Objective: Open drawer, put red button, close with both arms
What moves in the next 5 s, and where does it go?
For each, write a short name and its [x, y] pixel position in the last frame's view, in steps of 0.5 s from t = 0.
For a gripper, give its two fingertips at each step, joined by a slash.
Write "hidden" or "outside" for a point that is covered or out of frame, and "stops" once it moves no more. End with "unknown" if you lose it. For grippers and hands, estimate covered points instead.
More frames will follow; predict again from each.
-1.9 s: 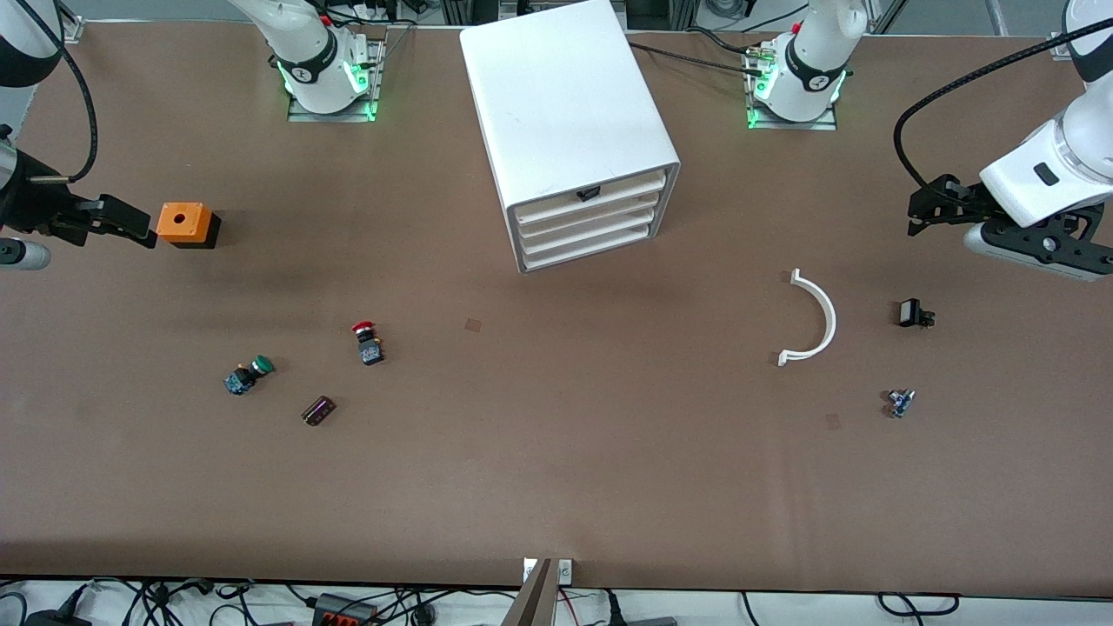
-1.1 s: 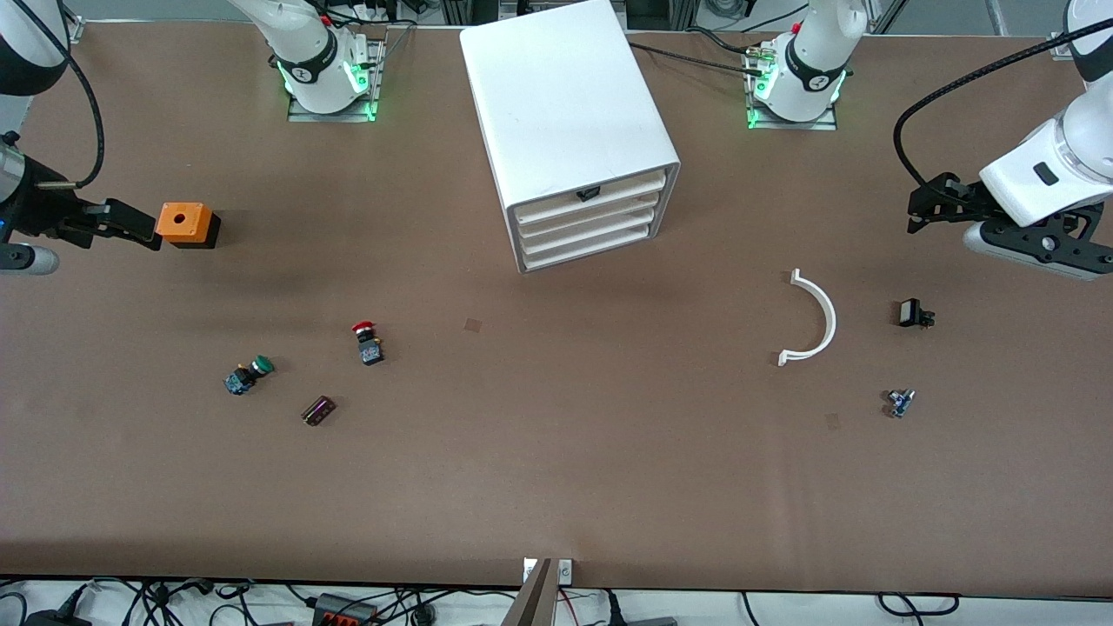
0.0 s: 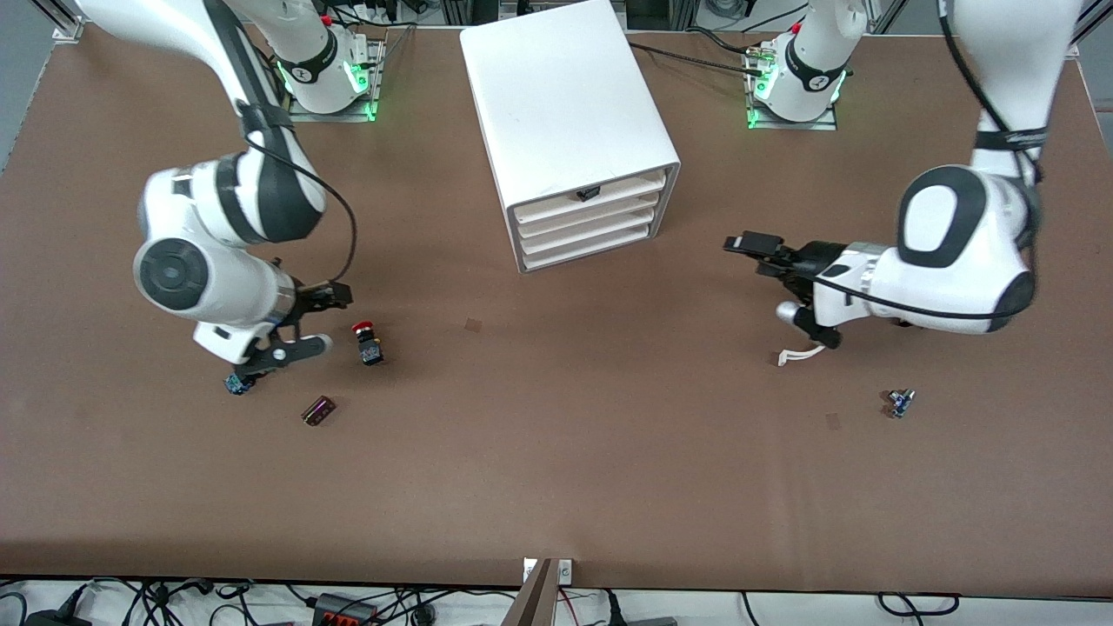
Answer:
white drawer: [588, 209] [588, 209] [588, 209] [588, 209] [588, 209] [590, 215] [600, 238] stops
robot's left gripper: [727, 244]/[757, 266] [659, 233]/[670, 256] [642, 207]/[644, 228] [622, 198]/[623, 214] [617, 203]/[618, 213] [622, 217]/[622, 221] [640, 257]/[641, 263] [689, 286]/[698, 302] [742, 304]/[776, 314] [822, 311]/[873, 322] [885, 306]/[950, 317]
robot's right gripper: [284, 316]/[337, 303] [325, 345]/[372, 328] [344, 356]/[388, 340] [350, 357]/[384, 344] [358, 359]/[377, 352] [354, 393]/[377, 384] [398, 386]/[421, 376] [511, 327]/[534, 318] [573, 286]/[595, 276] [586, 275]/[606, 266] [583, 268]/[603, 259]

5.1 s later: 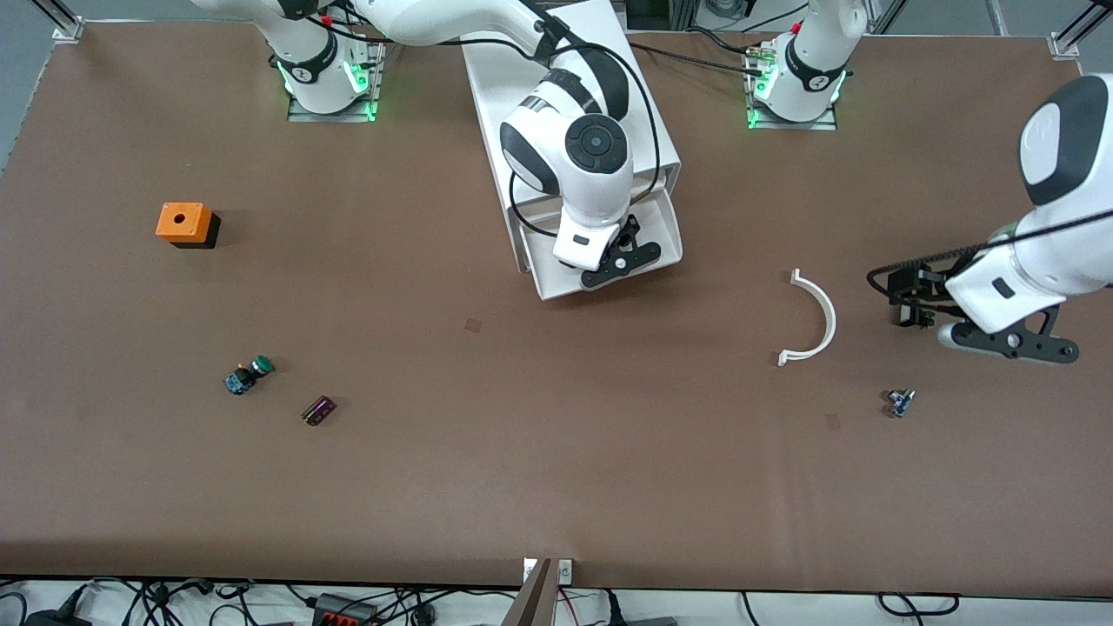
white drawer: [600, 238] [600, 238] [600, 238] [600, 238] [600, 238] [599, 237] [591, 218] [588, 210] stops
robot's left gripper: [893, 299]/[959, 310] [892, 257]/[958, 267] [886, 250]/[952, 261] [775, 274]/[832, 282] [670, 320]/[721, 315] [610, 319]/[656, 307] [590, 261]/[636, 250] [579, 235]/[625, 225] [580, 230]/[626, 220] [626, 275]/[676, 264] [739, 302]/[798, 299]
robot's right gripper: [585, 266]/[605, 257] [579, 268]/[617, 253] [506, 332]/[564, 321] [319, 377]/[379, 378] [177, 352]/[240, 353] [77, 301]/[143, 303] [84, 269]/[151, 270] [84, 263]/[150, 264] [82, 252]/[149, 255] [119, 295]/[186, 294] [31, 260]/[96, 265]

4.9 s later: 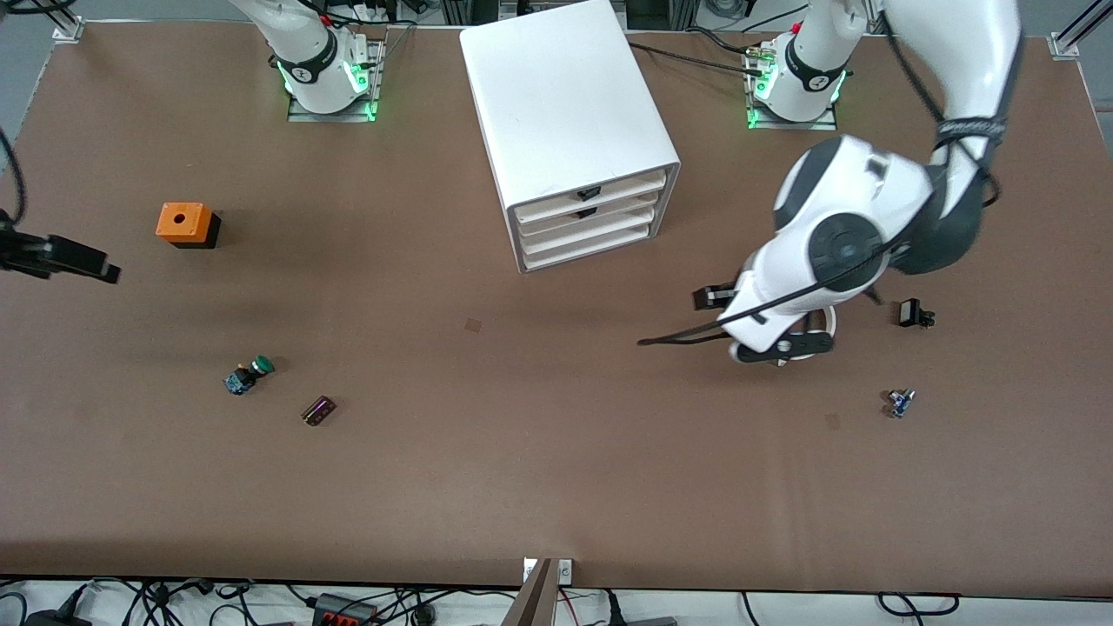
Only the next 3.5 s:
robot's left gripper: [707, 302]/[763, 294] [807, 267]/[872, 273] [898, 233]/[968, 252] [908, 246]/[979, 264] [910, 227]/[980, 244] [920, 229]/[991, 245] stops
robot's right gripper: [53, 272]/[116, 277] [27, 244]/[97, 248] [71, 243]/[141, 246] [75, 228]/[143, 230] stops

